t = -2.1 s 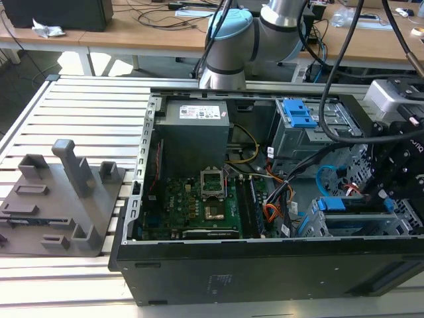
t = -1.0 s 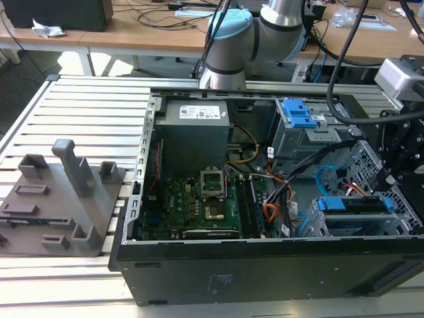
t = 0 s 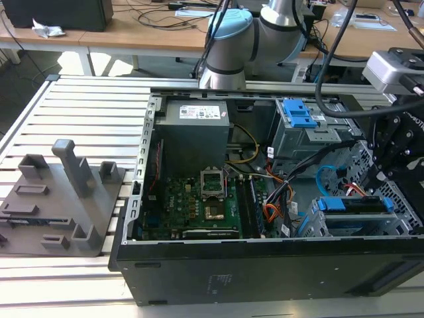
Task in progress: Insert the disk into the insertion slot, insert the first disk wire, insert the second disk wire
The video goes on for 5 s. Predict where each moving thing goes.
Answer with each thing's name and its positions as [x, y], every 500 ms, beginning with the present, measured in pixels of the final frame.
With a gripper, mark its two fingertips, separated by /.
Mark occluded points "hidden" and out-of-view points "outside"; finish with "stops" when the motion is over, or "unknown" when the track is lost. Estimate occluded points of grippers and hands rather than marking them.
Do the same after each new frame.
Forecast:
gripper: [373, 182]/[374, 183] [370, 182]/[371, 183] [370, 182]/[371, 183] [370, 182]/[371, 183] [368, 179]/[373, 187] [362, 169]/[368, 179] [360, 166]/[367, 176] [355, 164]/[362, 174] [347, 163]/[355, 173] [339, 166]/[347, 176] [337, 169]/[344, 179]

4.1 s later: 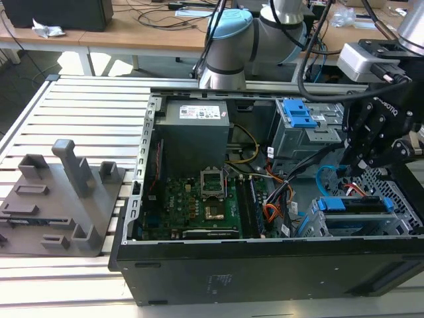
blue SATA cable with black connector: [326, 176] [326, 177] [326, 178] [326, 179] [327, 179] [329, 183] [332, 185] [335, 184] stops
gripper: [346, 163]/[353, 173] [338, 166]/[345, 176] [337, 169]/[344, 179] [339, 172]/[342, 175] [341, 175]/[343, 179] [347, 190]/[349, 193] [352, 192]/[354, 196] [356, 193]/[358, 196] stops

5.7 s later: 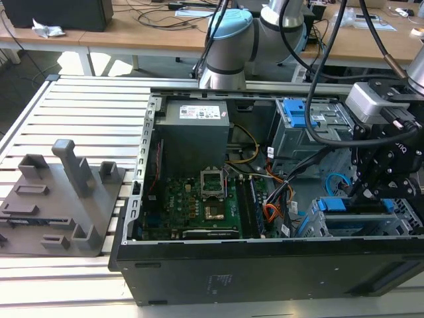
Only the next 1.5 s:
gripper: [359, 196]/[361, 199] [359, 196]/[361, 200] [360, 190]/[365, 198] [372, 181]/[372, 181]

